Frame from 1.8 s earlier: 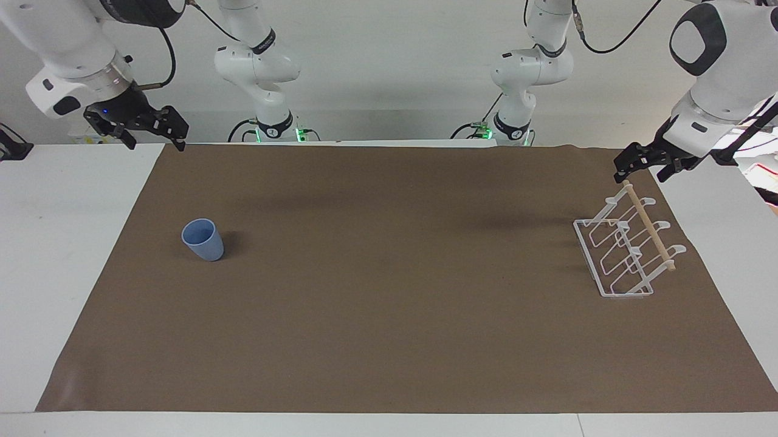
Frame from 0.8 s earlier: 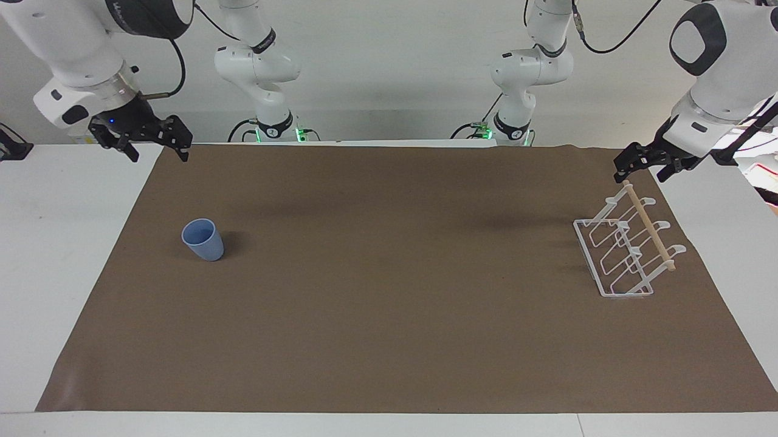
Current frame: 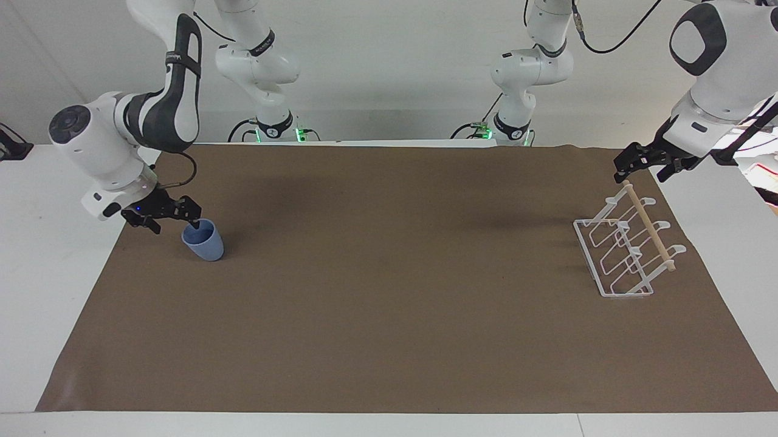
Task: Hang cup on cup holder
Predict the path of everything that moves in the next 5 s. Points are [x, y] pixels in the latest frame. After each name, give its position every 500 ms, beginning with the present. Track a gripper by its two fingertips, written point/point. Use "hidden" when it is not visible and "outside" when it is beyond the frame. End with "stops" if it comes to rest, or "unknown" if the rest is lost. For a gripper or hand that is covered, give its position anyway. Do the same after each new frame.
blue plastic cup: [203, 239] [203, 239] [205, 239] [231, 219] [312, 199] [413, 185] [455, 176] [459, 174] [459, 174] [456, 174] [461, 179]
robot's left gripper: [620, 179]/[660, 177] [620, 179]/[660, 177] [620, 179]/[660, 177] [620, 179]/[660, 177] [585, 185]/[619, 175] [550, 187]/[560, 162] [551, 175]/[545, 143] [510, 185]/[502, 153] [484, 203]/[478, 172] [463, 201]/[461, 178] [467, 202]/[462, 179]
robot's right gripper: [161, 230]/[197, 226] [170, 244]/[205, 238] [190, 246]/[199, 244] [202, 230]/[204, 230] [300, 206]/[301, 205] [407, 197]/[408, 196] [448, 180]/[449, 180] [447, 181]/[448, 181] [447, 182]/[448, 181] [445, 183]/[446, 182] [441, 185]/[448, 182]

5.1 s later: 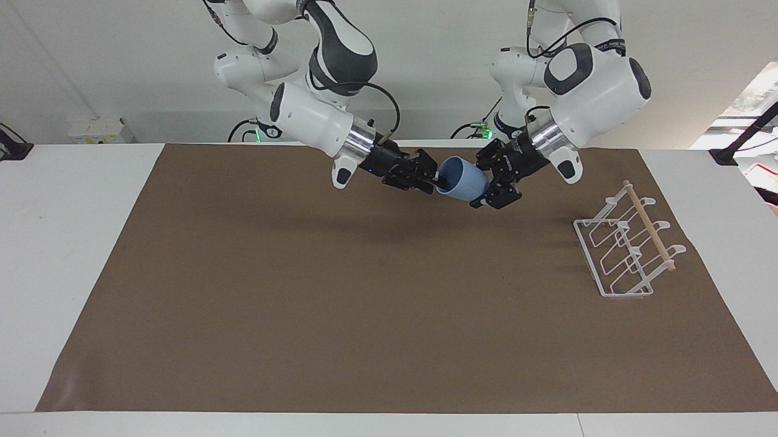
blue plastic cup: [463, 180] [510, 203] [569, 211] [633, 214] [641, 225] [637, 235] [630, 243] [621, 259] stops
robot's left gripper: [475, 206]/[469, 181] [524, 226]/[519, 203] [589, 227]/[590, 203] [665, 226]/[664, 198] [683, 247]/[676, 218] [665, 250]/[657, 223] [656, 256]/[648, 230] [671, 258]/[657, 224] [700, 221]/[686, 182] [696, 224]/[701, 184] [621, 225]/[652, 203]
robot's right gripper: [433, 190]/[445, 185] [320, 219]/[348, 208] [214, 194]/[256, 193] [165, 139]/[210, 144] [157, 145]/[203, 148] stops

